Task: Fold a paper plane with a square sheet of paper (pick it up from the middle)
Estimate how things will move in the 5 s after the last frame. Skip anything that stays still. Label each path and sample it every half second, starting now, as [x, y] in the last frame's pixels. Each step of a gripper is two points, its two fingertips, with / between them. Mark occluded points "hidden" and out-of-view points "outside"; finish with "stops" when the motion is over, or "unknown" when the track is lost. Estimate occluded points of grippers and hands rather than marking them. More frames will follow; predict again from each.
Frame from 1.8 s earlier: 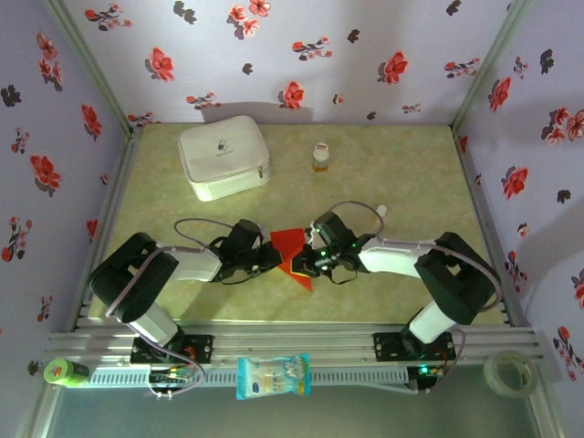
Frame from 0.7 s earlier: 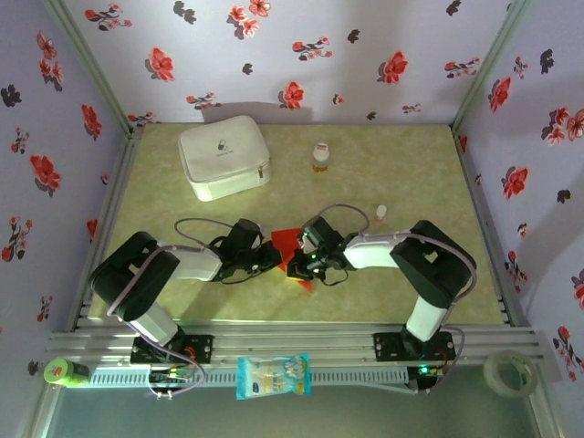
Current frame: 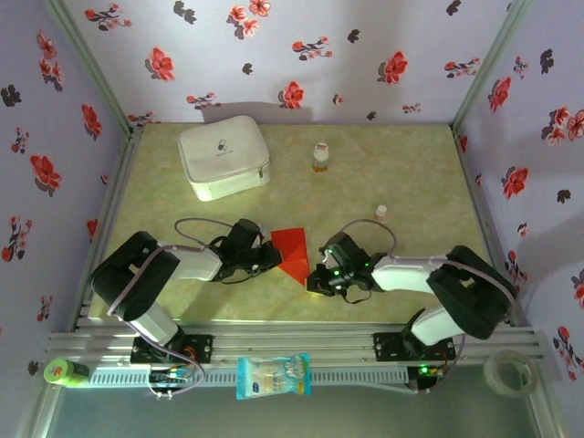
robot's left gripper: [281, 260]/[281, 260] [280, 263]/[284, 260] [261, 255]/[272, 248] [263, 254]/[273, 247] [264, 257]/[273, 249] [264, 255]/[274, 247] [268, 253]/[278, 245] [275, 247]/[282, 239] [281, 241]/[281, 241] [276, 237]/[276, 237] [272, 242]/[272, 242]
robot's right gripper: [307, 288]/[309, 288] [318, 265]/[329, 268] [308, 264]/[318, 266] [303, 260]/[308, 261] [303, 259]/[306, 260] [306, 259]/[306, 259] [307, 254]/[307, 254] [308, 254]/[308, 254] [309, 254]/[310, 254] [314, 250]/[325, 250] [296, 279]/[306, 269]

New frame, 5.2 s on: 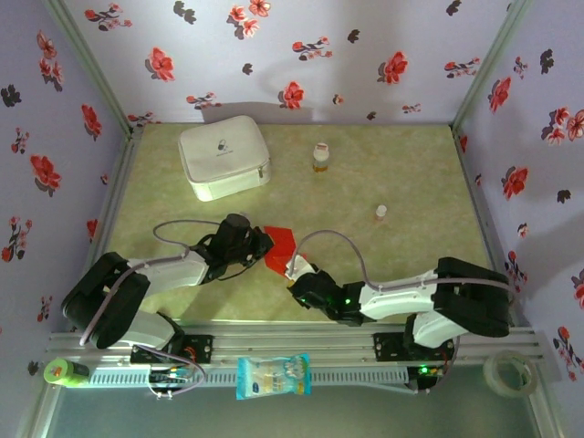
robot's left gripper: [273, 243]/[273, 243] [273, 243]/[273, 243] [273, 243]/[273, 243] [268, 246]/[274, 240] [269, 241]/[269, 241] [268, 242]/[268, 242] [268, 242]/[268, 242] [269, 242]/[269, 242] [269, 242]/[269, 242] [266, 244]/[271, 239] [255, 240]/[265, 231]

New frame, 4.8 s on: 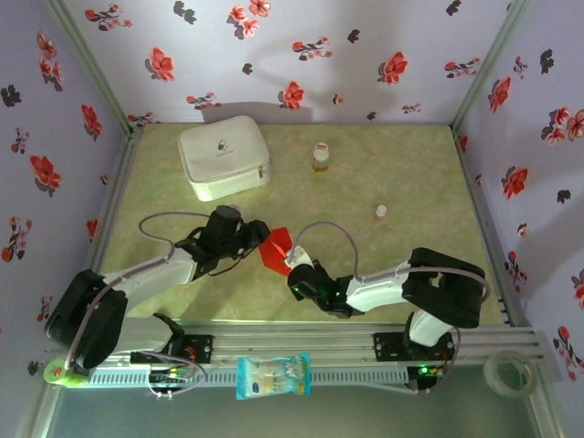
robot's left gripper: [257, 240]/[268, 231] [253, 240]/[264, 230] [253, 239]/[263, 230] [257, 239]/[260, 237] [266, 242]/[266, 241] [272, 243]/[272, 243] [272, 246]/[273, 245] [273, 246]/[274, 245] [274, 246]/[275, 246] [273, 245]/[277, 242] [271, 243]/[274, 241]
robot's right gripper: [296, 268]/[296, 268] [292, 272]/[294, 271] [290, 270]/[290, 270] [287, 269]/[287, 269] [283, 268]/[284, 268] stops

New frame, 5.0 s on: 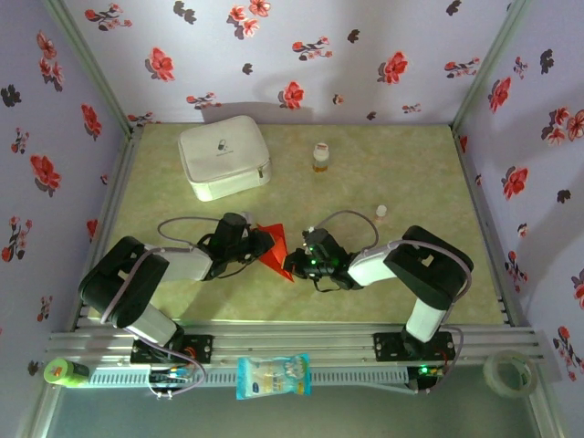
robot's right gripper: [284, 265]/[284, 265] [284, 265]/[284, 265] [284, 265]/[284, 265] [284, 265]/[287, 266] [289, 271]/[291, 271] [290, 274]/[292, 275] [292, 277]/[294, 278] [294, 279]/[295, 279] [297, 282]/[298, 282] [296, 270]/[299, 271] [280, 263]/[280, 263]

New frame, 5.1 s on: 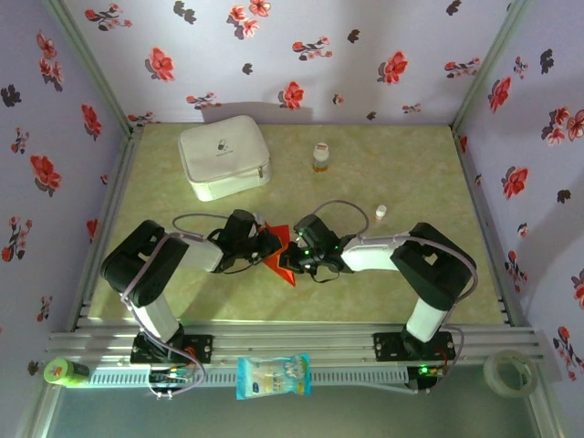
robot's left gripper: [281, 246]/[282, 245] [281, 246]/[282, 245] [281, 246]/[282, 245] [281, 247]/[282, 246] [281, 248]/[282, 247] [277, 254]/[278, 253] [277, 253]/[278, 253] [276, 253]/[278, 252] [276, 252]/[276, 252] [277, 257]/[278, 257] [273, 252]/[274, 251]
robot's right gripper: [281, 264]/[281, 264] [284, 271]/[284, 271] [289, 279]/[289, 279] [294, 287]/[294, 287] [300, 282]/[300, 282] [285, 263]/[285, 263] [281, 265]/[281, 265] [286, 272]/[286, 272] stops

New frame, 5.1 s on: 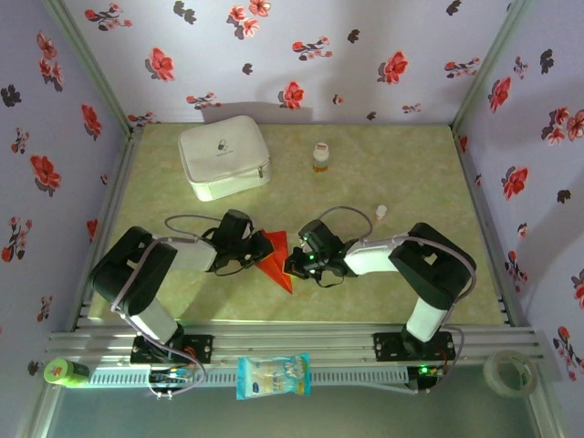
robot's left gripper: [272, 250]/[273, 249] [265, 241]/[266, 240] [259, 233]/[260, 232] [254, 225]/[256, 223] [275, 249]/[277, 248] [272, 253]/[273, 253] stops
robot's right gripper: [286, 271]/[286, 271] [286, 271]/[286, 271] [286, 272]/[286, 272] [289, 275]/[290, 275] [291, 275]/[291, 275] [287, 272]/[287, 272] [277, 269]/[278, 269] [289, 281]/[291, 282] [298, 294]/[299, 294] [308, 301]/[309, 301] [288, 271]/[289, 272]

